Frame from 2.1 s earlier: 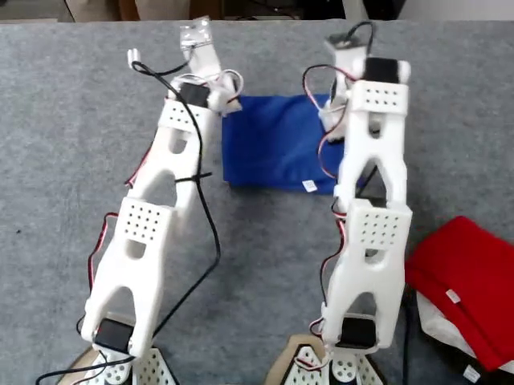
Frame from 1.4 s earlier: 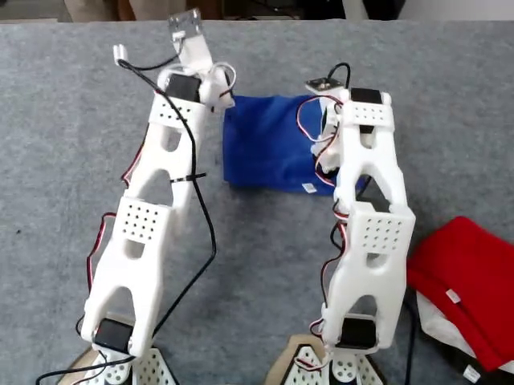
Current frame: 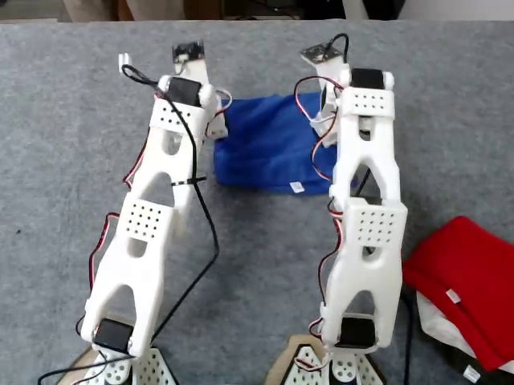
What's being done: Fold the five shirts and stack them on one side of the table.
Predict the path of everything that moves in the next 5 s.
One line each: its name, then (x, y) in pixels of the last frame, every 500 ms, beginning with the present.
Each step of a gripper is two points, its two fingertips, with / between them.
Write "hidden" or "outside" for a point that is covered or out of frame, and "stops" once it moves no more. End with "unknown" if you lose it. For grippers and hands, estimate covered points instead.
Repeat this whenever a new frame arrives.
folded blue shirt: (286, 144) (285, 144) (284, 146) (287, 141) (300, 119) (373, 127) (461, 220) (475, 260) (488, 300) stops
left gripper: (226, 131)/(214, 138) (241, 116)/(226, 130) (241, 122)/(233, 129) (245, 114)/(240, 118) (251, 87)/(246, 91) (324, 99)/(319, 104) (431, 172)/(426, 178) (460, 193)/(444, 205) (489, 214)/(461, 233) (446, 169)/(426, 188) (283, 116)/(266, 131)
right gripper: (328, 135)/(352, 140) (320, 132)/(336, 136) (310, 136)/(318, 137) (315, 131)/(322, 132) (333, 113)/(340, 114) (421, 138)/(427, 140) (506, 269)/(512, 274) outside outside outside outside

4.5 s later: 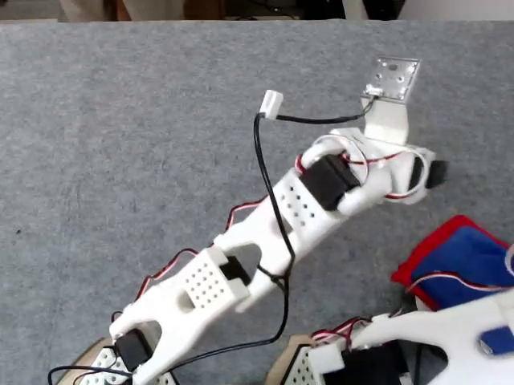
left gripper: (446, 169)/(426, 188) (283, 116)/(266, 131) (147, 89)/(133, 99) (124, 172)/(112, 176) (109, 243)/(98, 244) (122, 264)/(112, 263) (131, 278)/(120, 276) (128, 275)/(120, 274) (126, 271)/(120, 271) stops
right gripper: outside outside (381, 235)/(406, 228) (369, 276)/(392, 268) (358, 313)/(378, 306) (349, 307)/(364, 303) (345, 305)/(356, 303) stops

